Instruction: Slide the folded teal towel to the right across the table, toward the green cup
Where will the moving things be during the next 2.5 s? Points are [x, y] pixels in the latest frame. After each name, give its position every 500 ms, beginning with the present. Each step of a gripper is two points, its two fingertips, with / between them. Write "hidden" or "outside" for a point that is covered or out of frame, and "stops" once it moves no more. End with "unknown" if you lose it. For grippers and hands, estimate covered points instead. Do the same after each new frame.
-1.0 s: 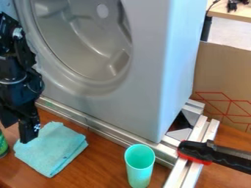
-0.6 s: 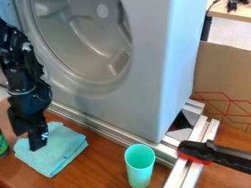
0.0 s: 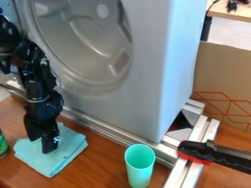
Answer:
folded teal towel: [51, 149] [51, 149] [63, 164] [72, 164] [77, 164] [77, 164]
black robot gripper: [46, 153]/[32, 141] [47, 156]/[33, 143] [59, 173]/[44, 159] [69, 169]/[52, 158] [71, 165]/[53, 155] [58, 150]/[39, 139]

